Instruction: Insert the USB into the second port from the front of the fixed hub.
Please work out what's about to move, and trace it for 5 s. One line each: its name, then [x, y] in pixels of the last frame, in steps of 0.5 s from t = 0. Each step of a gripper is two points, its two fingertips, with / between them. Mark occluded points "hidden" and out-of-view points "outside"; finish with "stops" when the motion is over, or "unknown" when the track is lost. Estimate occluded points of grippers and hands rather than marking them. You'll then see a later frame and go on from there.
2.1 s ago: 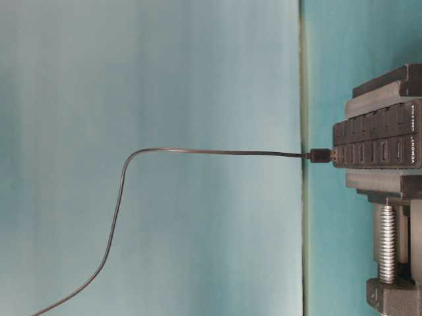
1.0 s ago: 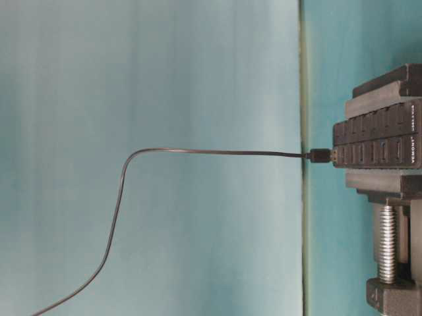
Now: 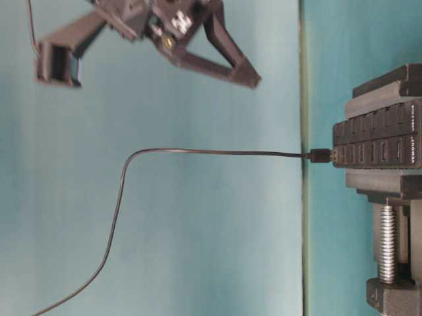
black USB plug with cable: [322, 155] [322, 155] [322, 155] [322, 155] [322, 155] [322, 155] [322, 155] [322, 155] [322, 155] [309, 159] [293, 164]
black robot gripper: [258, 83]/[255, 82] [282, 112]/[279, 112] [300, 130]/[297, 130] [309, 137]/[298, 136] [315, 140]/[289, 139] [321, 152]/[292, 150] [323, 160]/[300, 158] [318, 160]/[310, 157] [316, 159]/[313, 157] [302, 164]/[299, 161] [283, 170]/[281, 166]

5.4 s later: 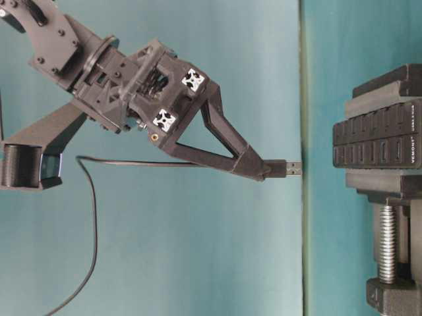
black USB plug with cable: [280, 169] [316, 157] [346, 153] [362, 153] [362, 154] [363, 154] [368, 153] [370, 153] [372, 152] stops
black robot gripper: [268, 174]/[266, 171] [304, 163]/[302, 159] [333, 159]/[330, 155] [349, 160]/[345, 156] [349, 161]/[346, 157] [350, 161]/[347, 157] [356, 160]/[353, 156] [361, 160]/[357, 156] [365, 160]/[361, 156] [369, 160]/[365, 156] [371, 160]/[367, 156]

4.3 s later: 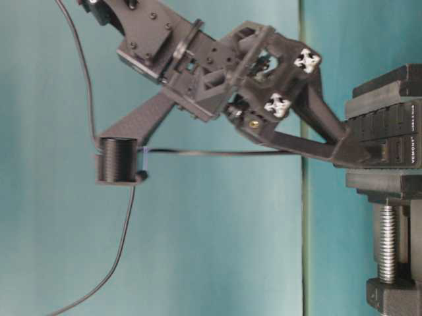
black robot gripper: [368, 160]/[364, 156] [371, 159]/[367, 155] [371, 160]/[367, 156] [371, 159]/[367, 155] [384, 153]/[356, 149] [383, 155]/[351, 151] [376, 154]/[343, 151] [349, 142]/[321, 142] [323, 130]/[299, 133] stops

